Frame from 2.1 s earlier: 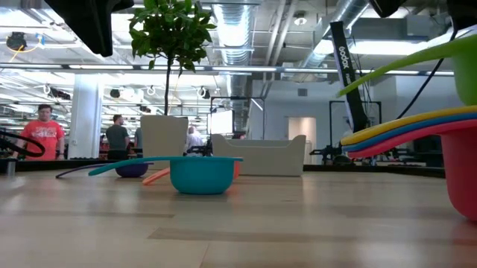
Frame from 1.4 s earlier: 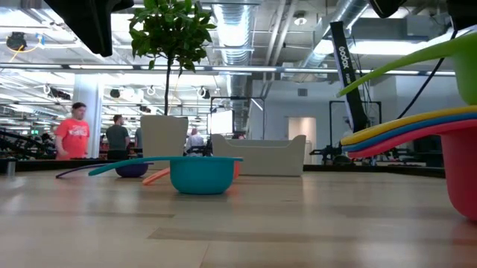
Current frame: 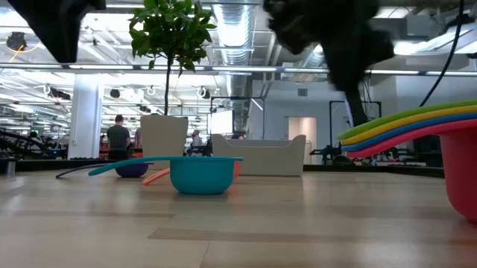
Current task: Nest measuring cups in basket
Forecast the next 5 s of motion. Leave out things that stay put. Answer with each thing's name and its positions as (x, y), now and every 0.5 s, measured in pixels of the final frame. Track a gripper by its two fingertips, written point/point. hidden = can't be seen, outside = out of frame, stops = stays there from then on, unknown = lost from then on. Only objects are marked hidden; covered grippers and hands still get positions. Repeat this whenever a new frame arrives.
teal measuring cup: (190, 173) (199, 173) (207, 173) (214, 173) (214, 173) (214, 173) (214, 173) (209, 171) (203, 167) (267, 110) (330, 53)
robot's left gripper: (72, 62)/(65, 63) (55, 57)/(48, 57) (51, 47)/(42, 47) (51, 44)/(42, 44) (54, 44)/(46, 44) (56, 44)/(48, 44) (56, 44)/(48, 44) (56, 44)/(48, 44) (57, 44)/(49, 44) (59, 44)/(51, 44) (64, 43)/(56, 44)
robot's right gripper: (333, 86)/(346, 96) (215, 93)/(230, 107) (177, 146)/(195, 157) (224, 119)/(237, 125) (237, 132)/(249, 136) (231, 145)/(244, 148) (224, 143)/(237, 147) (231, 174)/(244, 175) (232, 169)/(233, 170) (290, 72)/(290, 73) outside

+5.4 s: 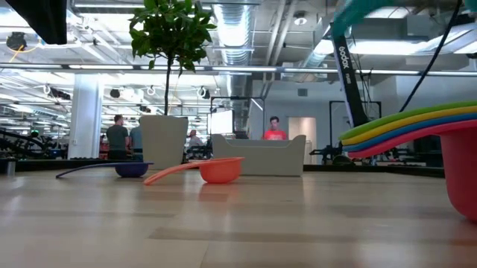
teal measuring cup: (380, 7) (410, 38) (440, 69) (430, 100) (426, 112) stops
robot's left gripper: (62, 44)/(54, 44) (59, 44)/(50, 44) (58, 44)/(50, 44) (55, 44)/(46, 44) (56, 44)/(47, 44) (57, 44)/(48, 44) (79, 45)/(73, 45) (199, 81)/(199, 80) (132, 127)/(131, 129) (126, 154)/(126, 157) (139, 167)/(139, 168)
robot's right gripper: outside outside outside outside outside (313, 102)/(320, 104) (242, 98)/(247, 100) (316, 23)/(319, 25) outside stops

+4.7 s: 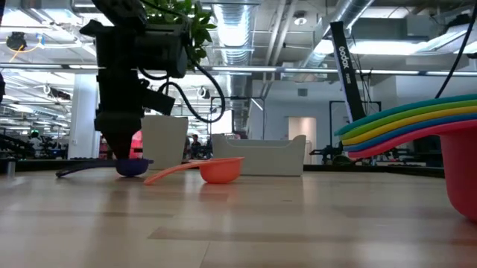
orange measuring cup: (209, 170) (209, 170) (209, 170) (210, 170) (210, 170) (211, 170) (217, 170) (232, 171) (247, 171) (289, 172) (301, 172)
purple measuring cup: (119, 167) (125, 170) (118, 173) (169, 178) (231, 182) (265, 182) stops
robot's left gripper: (124, 163)/(124, 164) (139, 169)/(139, 169) (119, 171)/(119, 171) (127, 197)/(127, 197) (292, 159)/(292, 159) (219, 111)/(219, 111) (216, 153)/(216, 153) (226, 169)/(226, 169) (264, 169)/(264, 169) (307, 117)/(307, 117) (193, 13)/(193, 13)

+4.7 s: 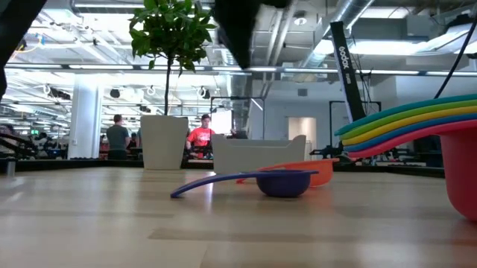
robot's left gripper: (246, 71)/(246, 71) (140, 3)/(140, 2) (15, 64)/(14, 64) (104, 50)/(103, 50) (101, 51)/(101, 51) (95, 51)/(95, 51) (101, 51)/(101, 51) stops
robot's right gripper: outside outside outside (292, 59)/(295, 59) (304, 133)/(303, 132) (330, 83)/(330, 82) (310, 93)/(310, 95) (322, 142)/(321, 142) (295, 111)/(297, 117) (303, 135)/(305, 139) (306, 168)/(309, 166)

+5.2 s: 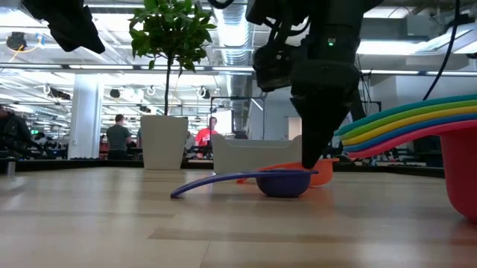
orange measuring cup: (301, 172) (301, 172) (301, 172) (297, 172) (311, 119) (411, 25) (421, 40) (427, 100) (422, 107) (417, 112) (417, 112)
robot's right gripper: (306, 167)/(308, 166) (298, 165)/(301, 165) (293, 167)/(296, 167) (295, 167)/(296, 167) (314, 103)/(314, 104) outside outside outside outside outside (376, 81)/(382, 86)

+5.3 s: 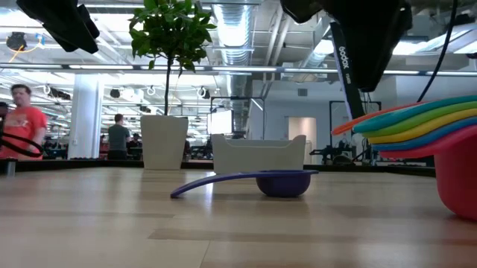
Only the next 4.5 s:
teal measuring cup: (428, 115) (429, 115) (430, 115) (453, 117) stops
orange measuring cup: (417, 112) (418, 111) (420, 109) (458, 100) (458, 100) (458, 100) (458, 100) (458, 100) (457, 100) (437, 103)
robot's right gripper: (366, 85)/(372, 89) (362, 110)/(368, 112) (369, 118)/(373, 123) (402, 94)/(400, 104) (372, 71)/(371, 86) outside outside outside outside outside

